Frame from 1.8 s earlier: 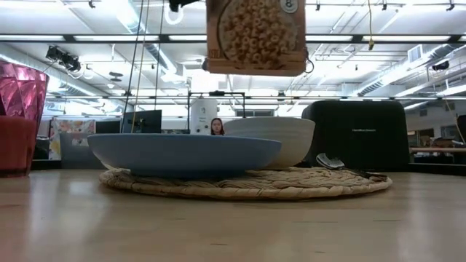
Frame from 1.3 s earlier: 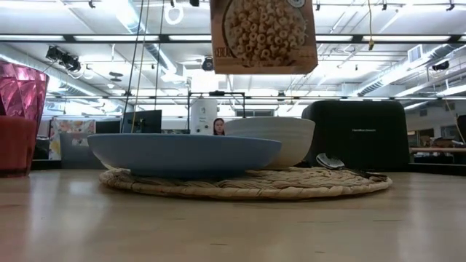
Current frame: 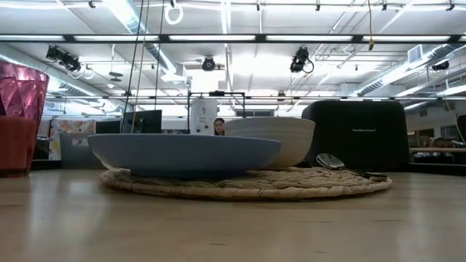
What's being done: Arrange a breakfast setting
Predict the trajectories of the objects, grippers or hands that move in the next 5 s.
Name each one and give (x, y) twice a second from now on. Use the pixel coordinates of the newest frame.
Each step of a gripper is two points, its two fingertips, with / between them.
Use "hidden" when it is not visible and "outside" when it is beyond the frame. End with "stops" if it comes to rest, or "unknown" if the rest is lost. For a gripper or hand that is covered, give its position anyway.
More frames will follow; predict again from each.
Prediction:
Cheerios Protein cereal box: hidden hidden hidden hidden hidden hidden (371, 4) (368, 13) (362, 26) (357, 37) (353, 48)
robot's right gripper: outside outside outside outside outside outside outside outside/(396, 4) (432, 7)/(409, 34) (417, 24)/(400, 48) (409, 22)/(394, 43)

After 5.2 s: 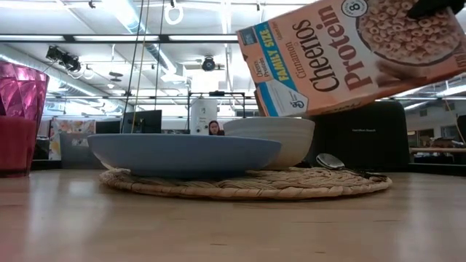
Cheerios Protein cereal box: (351, 52) (350, 52) (349, 52) (349, 50) (350, 46) (351, 44) (352, 40) (353, 36) (362, 30) (373, 19) (382, 8)
robot's right gripper: (405, 18)/(390, 38) (398, 15)/(381, 31) (402, 14)/(383, 29) (404, 6)/(385, 21) (406, 10)/(387, 22) (409, 8)/(388, 21) (407, 11)/(387, 23) outside/(389, 14) outside/(400, 14) outside/(406, 9) outside

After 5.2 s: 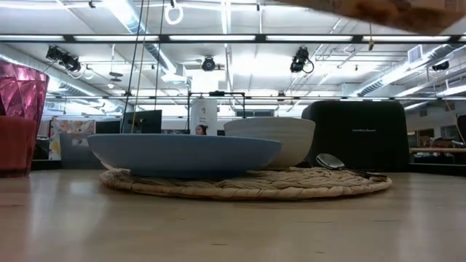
Cheerios Protein cereal box: (386, 4) hidden hidden hidden hidden hidden hidden hidden (230, 41) (229, 68) (229, 96)
robot's left gripper: outside outside outside outside outside outside outside outside (215, 33)/(218, 23) (201, 85)/(203, 80) (211, 108)/(214, 104)

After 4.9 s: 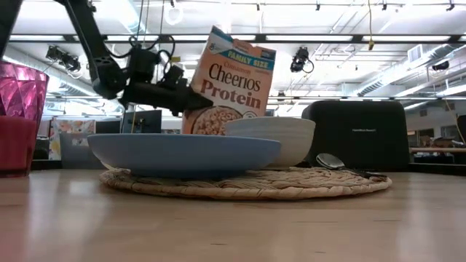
Cheerios Protein cereal box: (228, 95) (233, 101) (235, 104) stops
robot's left gripper: (209, 107)/(212, 103) (211, 120)/(216, 114) (196, 108)/(200, 102) (161, 99)/(167, 93) (110, 101)/(128, 101) (107, 123)/(126, 127) (100, 143)/(119, 150) (109, 132)/(129, 136) (109, 128)/(130, 130) (111, 128)/(124, 129) (106, 129)/(130, 132)

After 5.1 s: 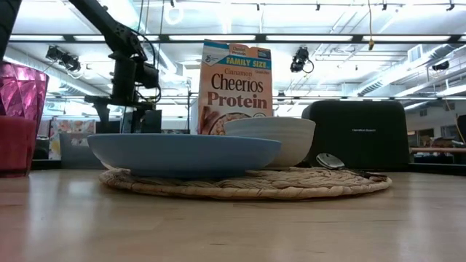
red apple: hidden hidden hidden hidden hidden hidden (125, 99) (138, 63) (171, 53) (188, 90) (196, 133)
robot's left gripper: (106, 132)/(131, 134) (104, 147)/(130, 148) (109, 149)/(134, 148) (119, 154)/(139, 151) (124, 153)/(134, 152) (127, 151)/(128, 151) (133, 114)/(134, 114) (144, 48)/(144, 47) (177, 28)/(178, 27) (199, 67)/(200, 67) (208, 110)/(209, 110)

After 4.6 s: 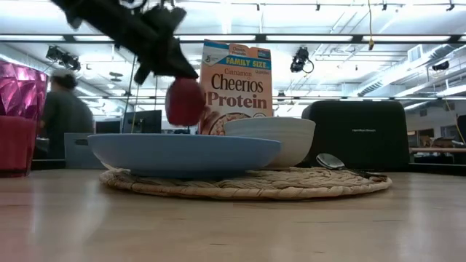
red apple: (185, 102) (199, 140) stops
pink faceted cup: (15, 118) (15, 118) (15, 118) (15, 118) (15, 118) (15, 118) (15, 118) (15, 118) (15, 118) (21, 106) (45, 60)
robot's left gripper: (197, 77)/(197, 77) (207, 115)/(208, 115) (206, 117)/(207, 116) (206, 118)/(207, 117) (203, 120)/(211, 115) (201, 106)/(211, 99) (193, 61)/(199, 50) (58, 14)/outside (8, 68)/(18, 67) (20, 87)/(20, 87) (78, 13)/(79, 13)
robot's right gripper: outside outside outside outside outside outside outside/(329, 4) outside/(315, 21) outside/(299, 15) outside/(290, 12) outside/(229, 17)

